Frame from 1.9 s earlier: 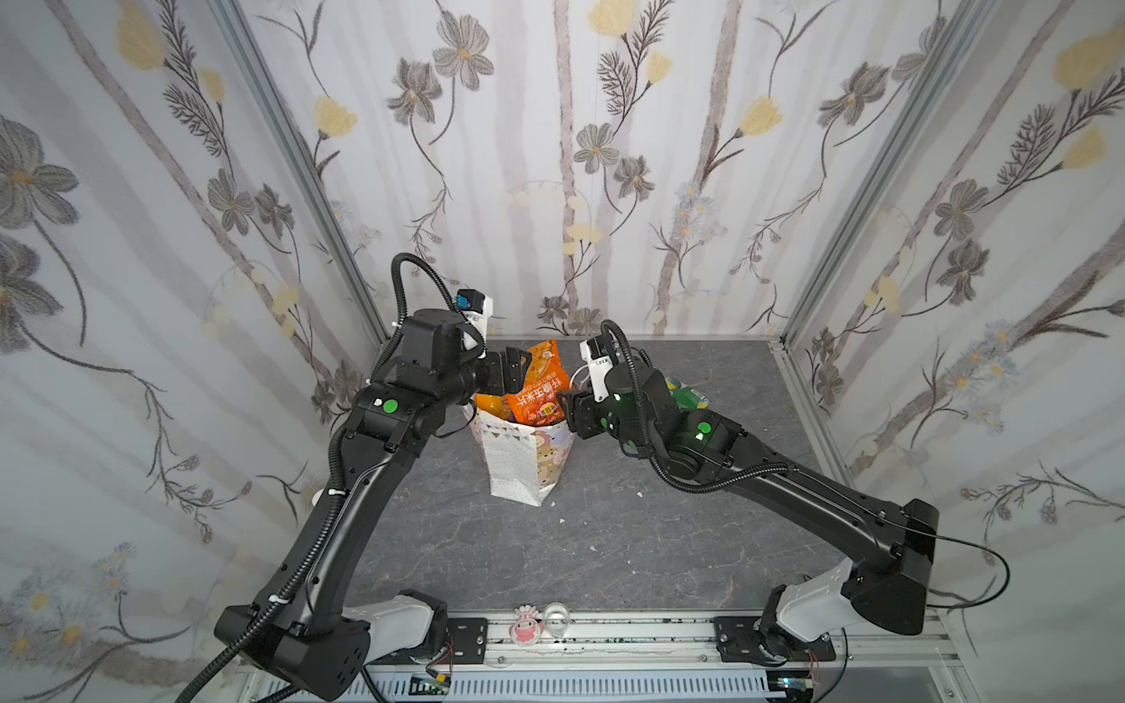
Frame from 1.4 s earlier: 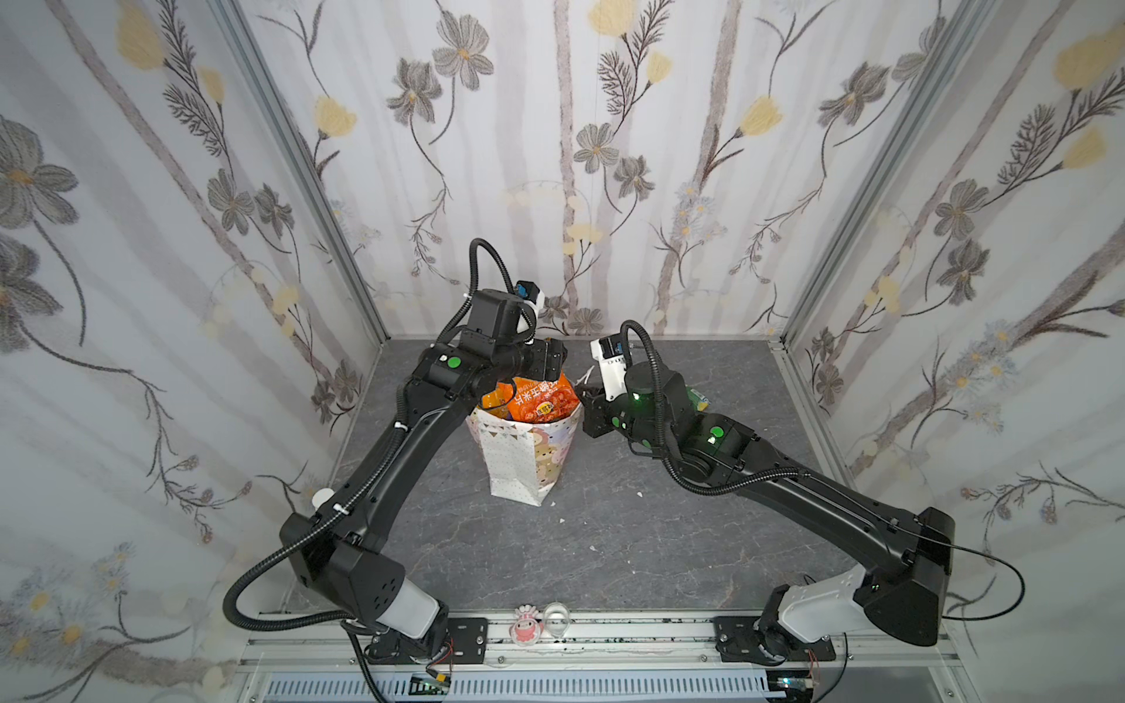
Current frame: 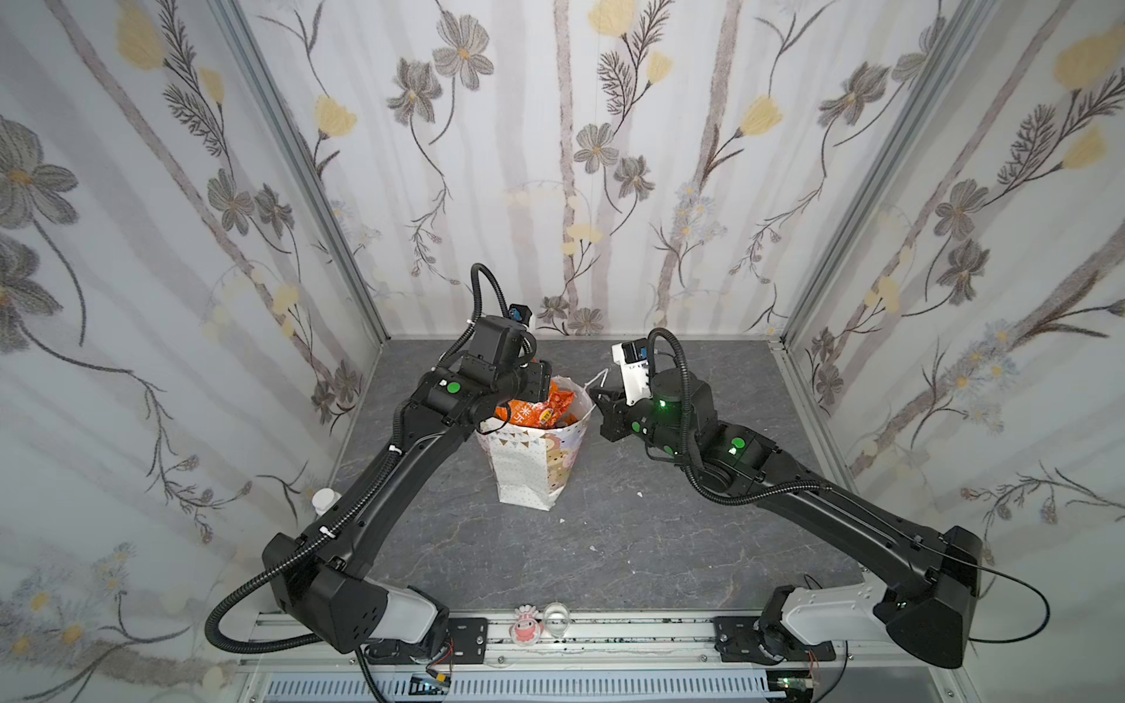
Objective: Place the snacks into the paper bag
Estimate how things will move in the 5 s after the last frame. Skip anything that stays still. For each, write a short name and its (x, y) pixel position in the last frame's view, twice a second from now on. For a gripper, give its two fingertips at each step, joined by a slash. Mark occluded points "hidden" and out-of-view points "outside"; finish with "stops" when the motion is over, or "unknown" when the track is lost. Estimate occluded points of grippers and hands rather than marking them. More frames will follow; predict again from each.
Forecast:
robot's left gripper: (515, 366)/(548, 373) (521, 382)/(549, 389) (526, 402)/(549, 408) (525, 361)/(555, 367) (489, 363)/(525, 370) (506, 375)/(536, 382) (505, 380)/(532, 386) (522, 399)/(541, 403) (469, 353)/(508, 357) (403, 375)/(446, 367) (428, 385)/(462, 379)
robot's right gripper: (592, 391)/(592, 391) (585, 389)/(585, 389) (584, 389)/(584, 389) (583, 389)/(583, 389) (575, 388)/(575, 388) (575, 389)/(575, 389) (576, 390)/(576, 390) (575, 390)/(575, 390) (585, 386)/(604, 377) (682, 415)/(704, 417) (675, 438)/(694, 444)

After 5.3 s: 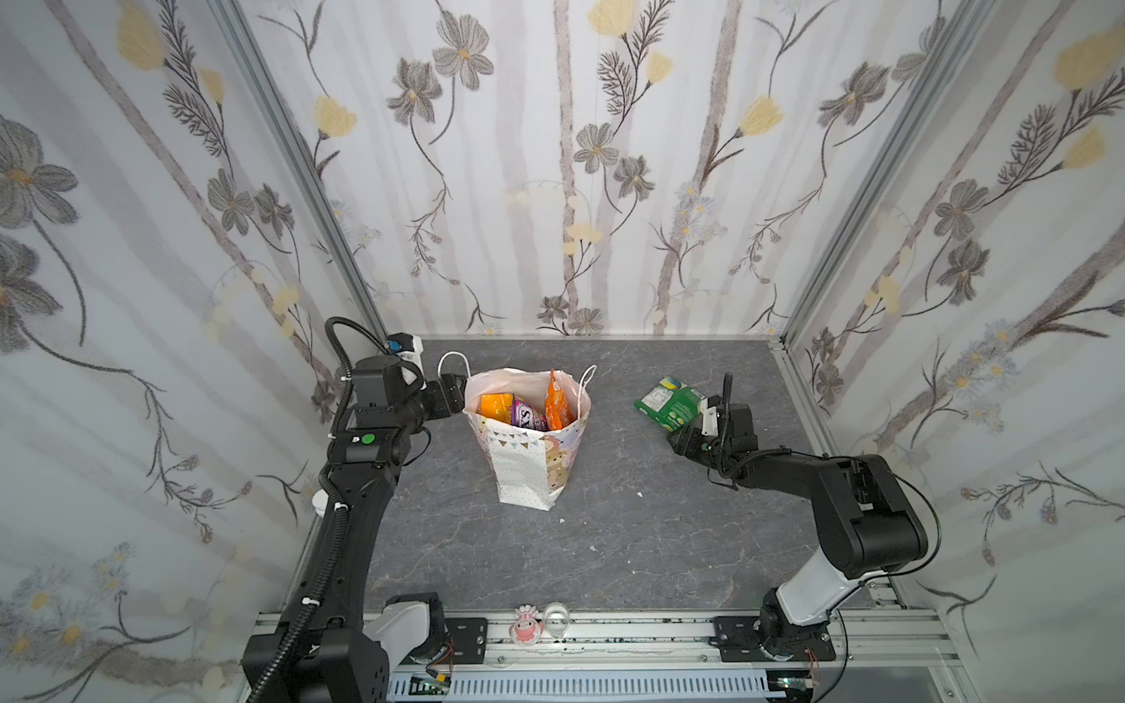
green snack packet: (672, 404) (668, 402) (666, 399) (675, 395) (670, 357) (609, 333) (533, 350) (487, 387) (496, 395) (496, 409) (492, 415)
robot's right gripper: (668, 437)/(684, 444) (666, 419)/(680, 425) (671, 420)/(672, 420) (680, 405)/(680, 405) (676, 356)/(676, 356) (629, 317)/(629, 317) (535, 344)/(535, 344) (497, 375)/(497, 375) (502, 381)/(502, 381) (497, 399)/(497, 399) (484, 421)/(496, 398)

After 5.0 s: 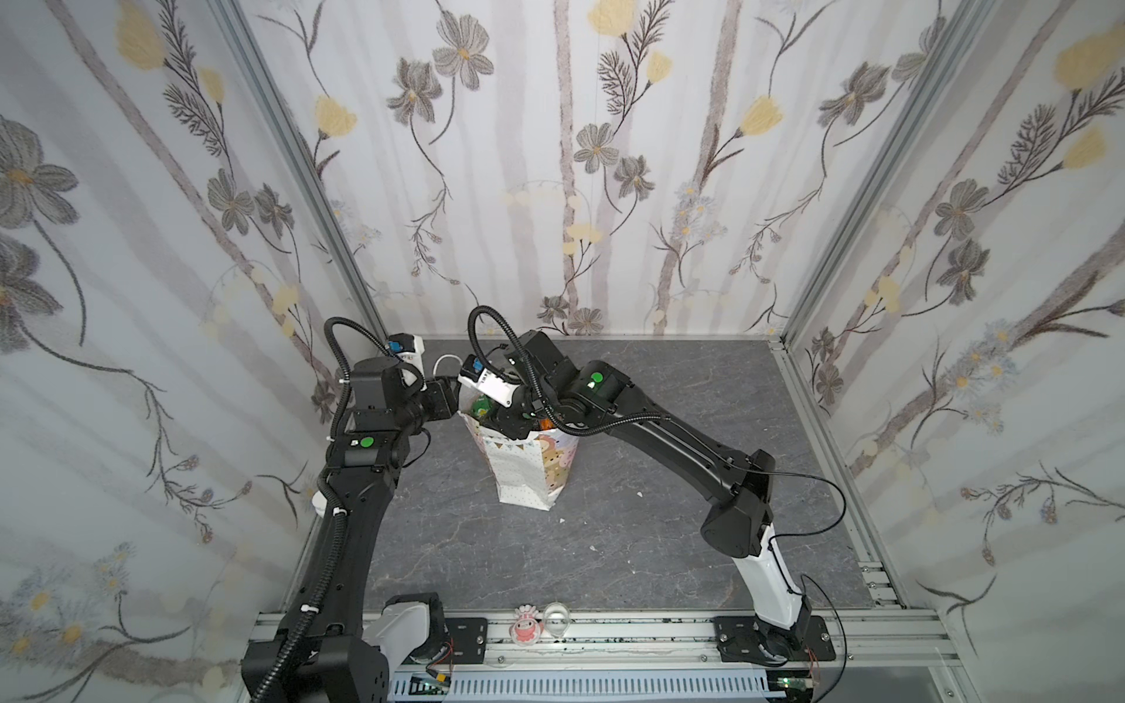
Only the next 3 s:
robot's left gripper: (436, 383)/(458, 380) (436, 383)/(458, 380) (436, 383)/(459, 380) (436, 379)/(460, 376) (363, 391)/(415, 370) (341, 455)/(383, 422) (387, 457)/(426, 436)
robot's right gripper: (484, 421)/(496, 398) (497, 393)/(505, 380) (508, 410)/(508, 410) (513, 399)/(518, 390) (590, 346)/(618, 330) (739, 394)/(774, 405) (736, 428)/(774, 438)

